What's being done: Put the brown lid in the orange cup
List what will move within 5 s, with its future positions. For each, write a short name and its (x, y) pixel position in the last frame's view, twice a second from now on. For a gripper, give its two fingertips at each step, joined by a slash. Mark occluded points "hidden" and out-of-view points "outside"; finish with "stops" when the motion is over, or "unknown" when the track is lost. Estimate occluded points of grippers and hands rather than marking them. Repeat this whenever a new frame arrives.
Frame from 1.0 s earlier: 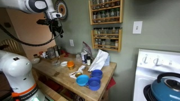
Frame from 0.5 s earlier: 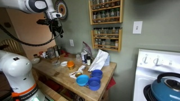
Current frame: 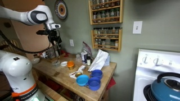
gripper: (61, 47)/(55, 46) (60, 50)/(55, 50) (58, 52)/(52, 52) (56, 58)/(49, 58) (59, 64)/(52, 64) (59, 70)/(51, 71) (57, 70)/(49, 72) (58, 71)/(51, 73) (58, 73)/(54, 74) (57, 73)/(55, 73) (57, 72)/(56, 72)

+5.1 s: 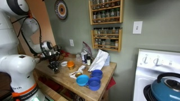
brown lid: (57, 72) (60, 67) (62, 64) (68, 59) (70, 60) (69, 61) (69, 62) (70, 63) stops
gripper: (57, 71)/(56, 72) (61, 66)/(60, 66) (62, 63)/(61, 63) (69, 59)/(68, 59) (71, 59)/(70, 59) (70, 60)/(69, 60) (70, 61)/(69, 61) (70, 62)/(69, 62) (70, 63)/(69, 62) (72, 62)/(68, 61) (72, 56)/(67, 56)

